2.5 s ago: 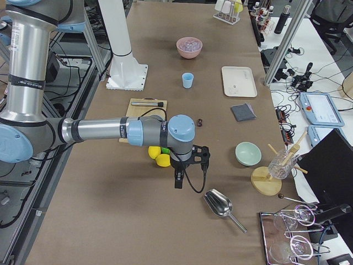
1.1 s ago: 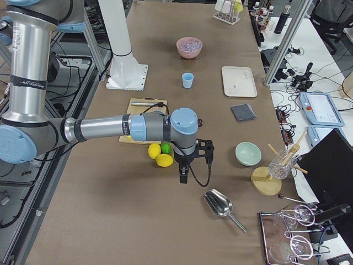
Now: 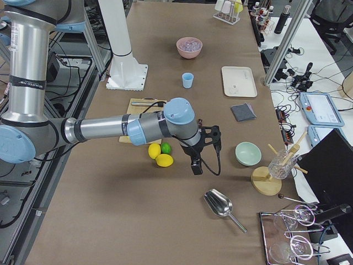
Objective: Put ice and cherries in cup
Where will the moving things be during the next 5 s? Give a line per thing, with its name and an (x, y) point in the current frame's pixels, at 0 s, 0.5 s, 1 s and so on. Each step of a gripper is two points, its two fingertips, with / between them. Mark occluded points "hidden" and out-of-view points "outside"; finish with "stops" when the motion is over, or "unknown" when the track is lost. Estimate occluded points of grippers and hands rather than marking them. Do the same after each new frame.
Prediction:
robot's left gripper: outside outside outside (210, 10)/(206, 13) (203, 26)/(198, 31) (196, 37)/(189, 43) (193, 39)/(186, 45) (191, 40)/(184, 46) (189, 41)/(182, 47) (188, 42)/(181, 48) (188, 44)/(181, 50)
robot's right gripper: (199, 153)/(201, 172) (201, 149)/(203, 169) (202, 139)/(206, 158) (202, 138)/(205, 158) (200, 139)/(203, 159) (199, 140)/(202, 160) stops

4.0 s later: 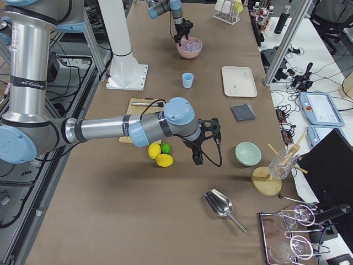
clear ice cube: (186, 46) (185, 46) (184, 47) (184, 47) (183, 47) (183, 47) (184, 46) (186, 45) (187, 44) (189, 46) (188, 55)
robot's left gripper: (189, 41)/(182, 47) (188, 42)/(181, 48) (188, 44)/(181, 50) (188, 45)/(182, 51) (187, 48)/(183, 51) (187, 48)/(184, 51) (188, 47)/(184, 50) (189, 44)/(186, 47) (191, 42)/(188, 45) (193, 46)/(190, 48) (191, 56)/(189, 58)

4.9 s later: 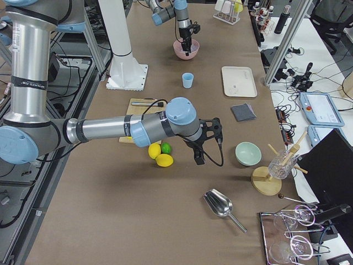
clear ice cube: (188, 54) (188, 60) (189, 66) (189, 71) (188, 73) (188, 75) hidden hidden hidden hidden hidden
robot's left gripper: (191, 54)/(189, 57) (190, 59)/(188, 61) (192, 66)/(191, 68) (191, 71)/(189, 74) (192, 74)/(190, 76) (191, 74)/(189, 76) (190, 72)/(187, 76) (189, 69)/(185, 73) (189, 52)/(185, 57) (187, 43)/(182, 49) (186, 44)/(182, 48)

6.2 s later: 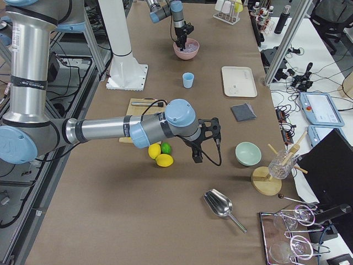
clear ice cube: (183, 50) (185, 48) (186, 47) (187, 49) (189, 59) (191, 70) (190, 73) (189, 74) (188, 75) hidden hidden
robot's left gripper: (185, 50)/(184, 52) (185, 49)/(184, 51) (188, 46)/(186, 48) (191, 50)/(190, 51) (192, 60)/(191, 61) (193, 71)/(192, 72) (192, 74)/(192, 75) (191, 74)/(190, 75) (189, 75)/(189, 76) (187, 74)/(186, 76) (183, 67)/(181, 71)

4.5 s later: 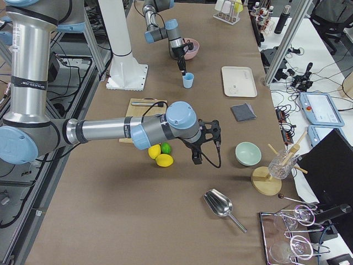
robot's left gripper: (187, 74)/(186, 76) (183, 67)/(181, 70) (188, 44)/(184, 51) (198, 20)/(194, 27) outside/(202, 4) outside outside stops
robot's right gripper: (198, 140)/(200, 159) (199, 140)/(200, 159) (199, 139)/(200, 159) (199, 139)/(201, 159) (199, 139)/(201, 158) (203, 133)/(204, 151) (205, 123)/(206, 137) (201, 113)/(202, 125) (198, 114)/(199, 125) (197, 118)/(198, 126) (198, 122)/(199, 126)

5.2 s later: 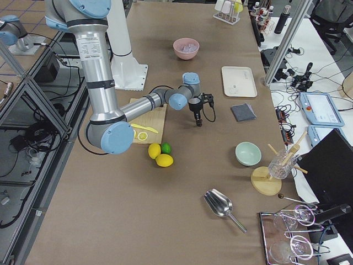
dark red cherries: (200, 123) (200, 123) (200, 123) (199, 123) (200, 121) (203, 110) (203, 98) (196, 83) (190, 74) (189, 75) (188, 76)
robot's right gripper: (198, 121)/(199, 126) (199, 121)/(200, 125) (200, 120)/(201, 124) (201, 120)/(201, 123) (203, 120)/(203, 120) (206, 110)/(206, 110) (206, 92)/(206, 93) (197, 75)/(197, 75) (191, 72)/(191, 72) (188, 73)/(187, 74) (187, 75)/(187, 75)

